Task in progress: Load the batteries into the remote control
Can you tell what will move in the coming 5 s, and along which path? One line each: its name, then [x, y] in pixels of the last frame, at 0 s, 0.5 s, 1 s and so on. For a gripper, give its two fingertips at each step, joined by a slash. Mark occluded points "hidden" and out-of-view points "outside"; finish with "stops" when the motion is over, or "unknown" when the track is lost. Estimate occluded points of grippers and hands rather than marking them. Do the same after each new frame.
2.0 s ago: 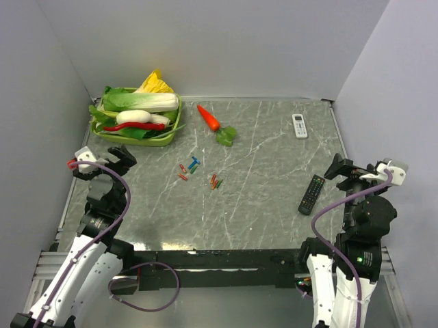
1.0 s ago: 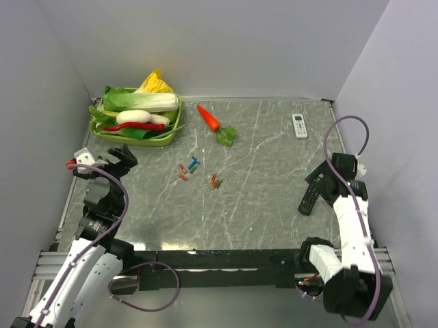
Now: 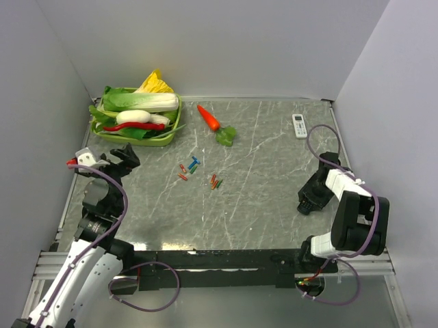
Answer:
black remote control: [311, 195] [273, 164] [228, 146] [214, 147] [208, 149] [205, 148] [200, 150] [197, 150] [196, 148] [194, 147] [192, 145]
robot's left gripper: [104, 153]/[128, 143] [150, 145]/[172, 148] [189, 141]/[202, 148] [203, 133]/[208, 139] [208, 135]/[211, 138] [202, 137]/[208, 134] [192, 142]/[198, 136] [191, 142]/[197, 135] [187, 141]/[195, 133] [167, 131]/[177, 133] [186, 129]/[188, 135]
robot's right gripper: [301, 201]/[311, 209] [270, 174]/[281, 178] [229, 160]/[236, 157] [215, 163]/[217, 158] [211, 166]/[212, 162] [208, 168]/[216, 159] [204, 171]/[217, 157] [203, 174]/[211, 165] [203, 170]/[207, 166] [202, 159]/[205, 156] [199, 164]/[199, 162]

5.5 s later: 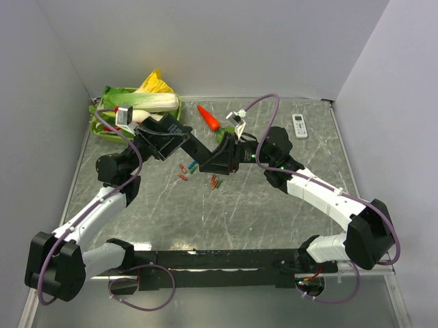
black remote control: [190, 143] [185, 153] [179, 163] [177, 166] [178, 166] [183, 167] [194, 172] [203, 171] [199, 170] [194, 172] [194, 171]
black battery cover: [204, 157] [198, 165] [192, 174] [190, 176] [191, 176] [195, 177] [202, 183] [211, 181] [209, 180] [204, 181] [204, 181]
robot's left gripper: [191, 128]/[189, 134] [190, 134]/[190, 135] [178, 150]/[180, 149] [177, 154]/[179, 154] [177, 154]/[179, 154] [180, 155]/[183, 154] [199, 163]/[202, 164] [205, 159]/[207, 159] [196, 159]/[198, 159] stops
robot's right gripper: [199, 167]/[199, 164] [198, 170]/[201, 162] [194, 160]/[210, 155] [184, 169]/[204, 167] [187, 169]/[205, 168] [189, 170]/[206, 170] [207, 180]/[218, 181] [219, 192]/[227, 193] [212, 172]/[228, 176] [206, 172]/[222, 176] [203, 172]/[219, 176]

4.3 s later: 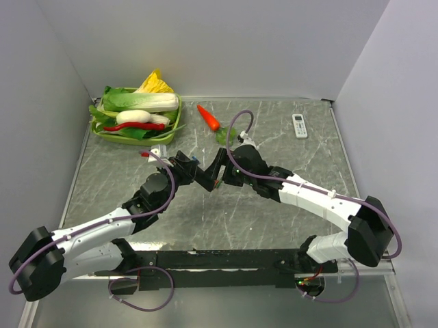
black remote control: [194, 172] [194, 172] [193, 170] [193, 170] [192, 170] [190, 169] [189, 168] [188, 166] [187, 163] stops
black battery cover: [205, 181] [204, 181] [203, 180] [203, 180] [202, 180] [200, 179] [199, 179] [199, 176] [198, 172] stops
robot's left gripper: [194, 160]/[196, 160] [193, 161]/[196, 160] [192, 159]/[194, 159] [192, 159]/[195, 158] [192, 159]/[195, 159] [188, 158]/[191, 157] [189, 158]/[192, 157] [188, 158]/[191, 157] [186, 156]/[189, 156] [186, 149]/[189, 149] [189, 151]/[191, 150]
robot's right gripper: [206, 172]/[223, 177] [203, 172]/[219, 176] [202, 173]/[217, 177] [202, 173]/[218, 177] [202, 172]/[217, 175] [199, 173]/[214, 176] [198, 172]/[214, 175] [198, 174]/[210, 174] [203, 178]/[213, 179] [208, 176]/[223, 177] [200, 165]/[219, 168]

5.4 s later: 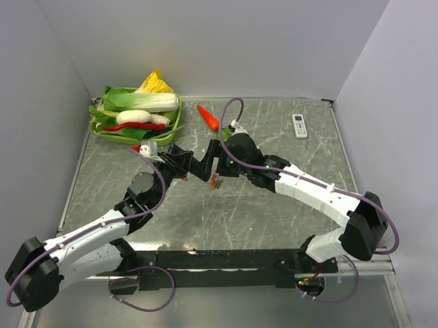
black battery cover: [201, 172] [198, 174] [197, 177] [196, 176] [197, 172] [197, 171] [200, 174] [200, 178] [200, 179] [198, 180] [196, 181]
robot's left gripper: [189, 151]/[191, 151] [188, 152]/[191, 152] [189, 155]/[192, 155] [188, 158]/[191, 158] [186, 149]/[189, 149] [192, 143]/[194, 144] [203, 146]/[206, 147] [204, 153]/[206, 154] stops
robot's right gripper: [199, 166]/[218, 169] [197, 168]/[214, 171] [197, 171]/[214, 173] [198, 175]/[213, 176] [211, 183]/[228, 184] [212, 187]/[225, 165] [207, 197]/[208, 169] [202, 196]/[202, 168] [202, 198]/[200, 172] [202, 197]/[199, 172] [200, 195]/[197, 176]

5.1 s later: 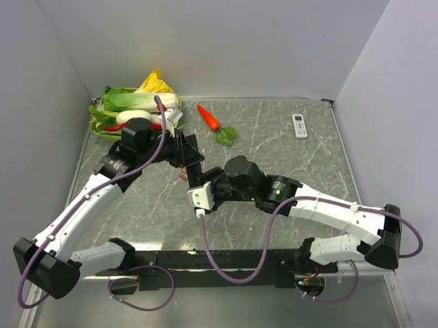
black remote control: [194, 163] [193, 169] [196, 171] [194, 174] [185, 176] [175, 180] [169, 186] [171, 192] [173, 194] [175, 195] [176, 194]
black battery cover: [196, 181] [198, 191] [216, 217] [237, 241] [262, 264] [265, 266] stops
robot's left gripper: [202, 156]/[204, 157] [201, 163]/[203, 164] [199, 165]/[202, 166] [206, 169]/[208, 170] [191, 167]/[193, 168] [176, 171]/[179, 171] [169, 178]/[172, 178] [170, 180]/[172, 180] [174, 183]/[176, 183] stops
robot's right gripper: [199, 193]/[196, 178] [197, 191]/[196, 186] [199, 199]/[199, 197] [211, 209]/[211, 209] [221, 201]/[224, 193] [226, 209]/[245, 197] [217, 193]/[235, 187] [211, 178]/[218, 177] [213, 178]/[218, 177] [212, 176]/[216, 176] [213, 175]/[214, 175]

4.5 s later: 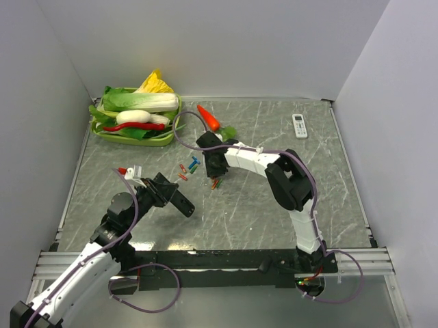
black remote control: [174, 195] [176, 195] [187, 180] [198, 166] [202, 157] stops
red battery: [214, 178] [214, 178] [216, 168] [218, 157] [215, 159] [213, 162] [213, 164] stops
robot's left gripper: [175, 184]/[177, 184] [177, 184]/[179, 184] [185, 178]/[187, 178] [200, 155]/[201, 156] [206, 144]/[207, 145] stops
robot's right gripper: [212, 176]/[216, 176] [213, 175]/[214, 175] [218, 166]/[219, 166] [220, 152]/[221, 151] [213, 160]/[213, 160] [211, 163]/[211, 162] [214, 166]/[214, 165] [214, 166]/[214, 166] [212, 168]/[214, 166] [211, 171]/[213, 166] [209, 174]/[215, 165]

